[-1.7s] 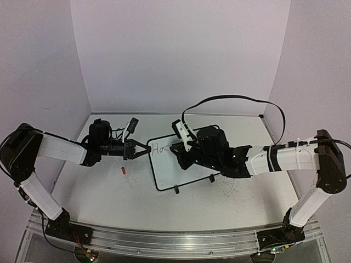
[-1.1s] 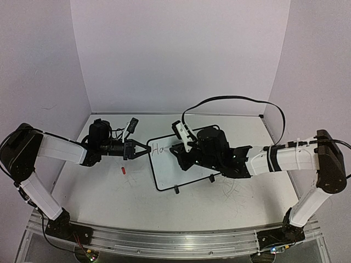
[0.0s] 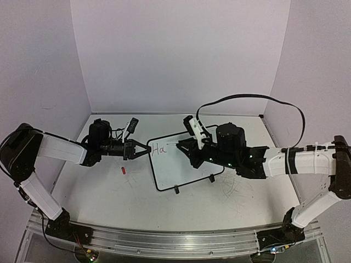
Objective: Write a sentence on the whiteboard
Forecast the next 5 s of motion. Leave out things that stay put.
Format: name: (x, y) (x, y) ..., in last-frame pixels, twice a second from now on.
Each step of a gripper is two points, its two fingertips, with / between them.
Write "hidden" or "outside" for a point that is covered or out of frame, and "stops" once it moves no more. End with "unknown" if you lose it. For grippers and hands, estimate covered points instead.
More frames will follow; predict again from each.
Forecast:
white marker with red tip: (178, 145) (178, 146) (177, 147) (175, 148) (175, 149) (175, 151) (176, 154) (176, 154) (175, 147) stops
right gripper: (179, 141)/(177, 145) (178, 143)/(176, 146) (177, 144)/(175, 147) (175, 144)/(173, 148) (175, 146)/(173, 149) (176, 148)/(174, 151) (176, 150)/(174, 154) (176, 150)/(174, 154) (175, 143)/(173, 147) stops

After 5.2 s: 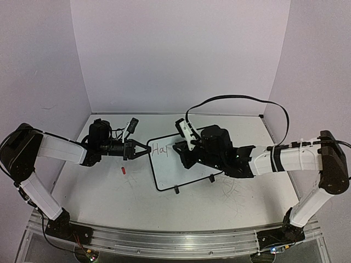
white marker with red tip: (174, 147) (176, 146) (178, 146) (179, 147) (177, 149) (179, 148) (182, 146) (181, 146) (181, 144) (181, 145) (181, 150)
right gripper: (175, 143)/(173, 147) (176, 142)/(173, 146) (178, 142)/(175, 146) (179, 143)/(176, 147) (177, 145)/(175, 149) (180, 144)/(178, 148) (182, 142)/(180, 146) (182, 142)/(179, 146) (182, 141)/(179, 144) (181, 142)/(179, 145) (181, 146)/(179, 150)

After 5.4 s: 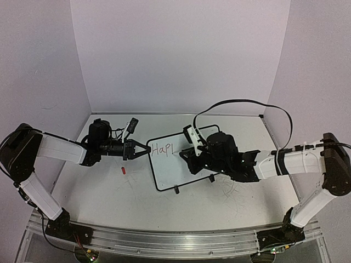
white marker with red tip: (182, 154) (182, 147) (181, 145) (181, 145) (181, 144) (183, 144) (184, 145) (183, 146) (184, 146) (192, 143) (188, 146)
right gripper: (182, 150)/(179, 154) (182, 143)/(180, 147) (182, 142)/(179, 145) (181, 141)/(179, 145) (182, 140)/(180, 144) (183, 140)/(181, 144) (184, 142)/(181, 145) (183, 143)/(181, 146) (185, 143)/(183, 146) (193, 139)/(191, 143) (189, 142)/(187, 146)

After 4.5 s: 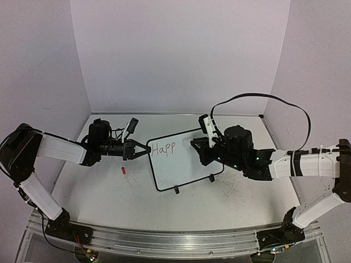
white marker with red tip: (192, 142) (189, 145) (187, 145) (186, 144) (184, 141) (185, 142) (185, 144) (186, 145) (186, 145) (186, 150) (187, 146)
right gripper: (193, 139)/(191, 142) (189, 142)/(187, 145) (187, 142)/(185, 145) (186, 140)/(184, 144) (185, 137)/(183, 141) (185, 138)/(183, 142) (186, 140)/(184, 144) (186, 141)/(184, 145) (186, 142)/(184, 145) (186, 146)/(184, 150) (188, 142)/(186, 146)

